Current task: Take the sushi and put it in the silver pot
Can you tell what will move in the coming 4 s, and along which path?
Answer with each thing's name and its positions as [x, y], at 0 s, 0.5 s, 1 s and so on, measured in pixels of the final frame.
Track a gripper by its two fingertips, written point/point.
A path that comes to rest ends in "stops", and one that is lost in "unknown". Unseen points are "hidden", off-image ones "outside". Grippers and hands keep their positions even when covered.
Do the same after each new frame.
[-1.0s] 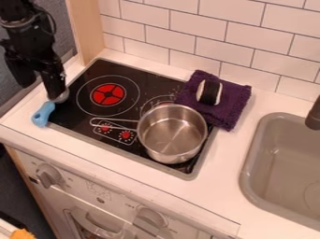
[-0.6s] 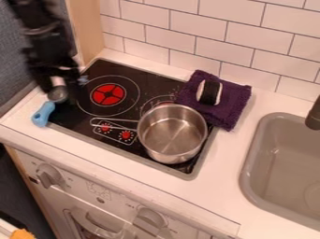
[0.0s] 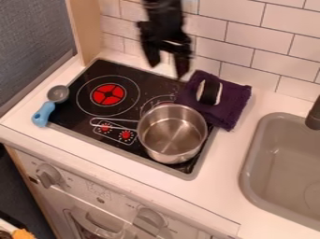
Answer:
black and white sushi roll: [210, 92] [209, 92] [207, 92] [203, 91] [171, 87] [144, 124] [166, 113] [151, 137] [151, 137]
black robot gripper: [154, 65]/[182, 76] [202, 76]/[231, 88] [197, 90]/[221, 99] [193, 92]/[211, 100] [162, 88]/[179, 95] [134, 123]/[152, 131] [157, 113]/[175, 123] [134, 83]/[163, 100] [116, 75]/[149, 87]

